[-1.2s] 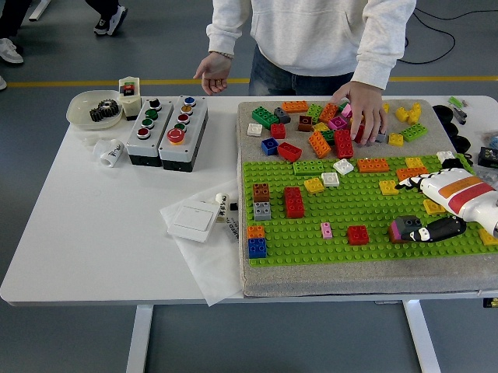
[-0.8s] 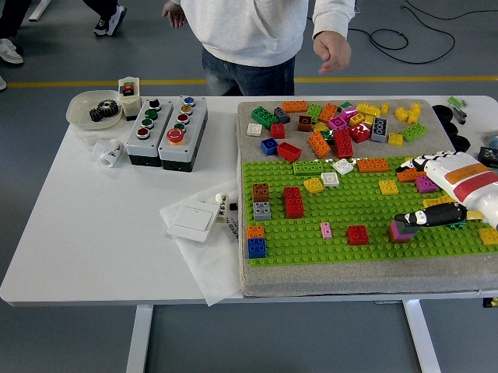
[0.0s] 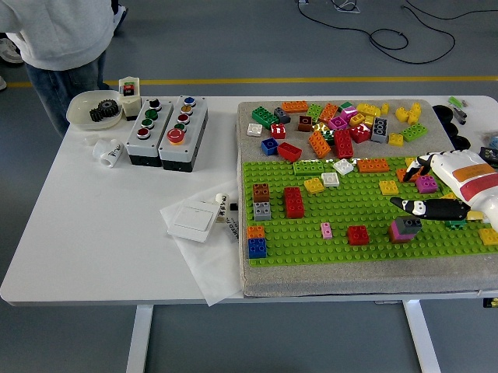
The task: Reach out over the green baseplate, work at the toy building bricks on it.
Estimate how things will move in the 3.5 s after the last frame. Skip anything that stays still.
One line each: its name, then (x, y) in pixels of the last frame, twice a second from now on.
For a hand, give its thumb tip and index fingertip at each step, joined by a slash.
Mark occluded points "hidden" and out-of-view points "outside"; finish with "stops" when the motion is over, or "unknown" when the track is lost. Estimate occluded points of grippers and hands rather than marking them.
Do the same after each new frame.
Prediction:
five-fingered robot hand: (391, 200)/(405, 180) (400, 181)/(416, 162) (407, 178)/(423, 160) (410, 164)/(423, 153) (429, 141)/(425, 141) (473, 114)/(445, 122) (496, 113)/(467, 120) (496, 112)/(478, 116)

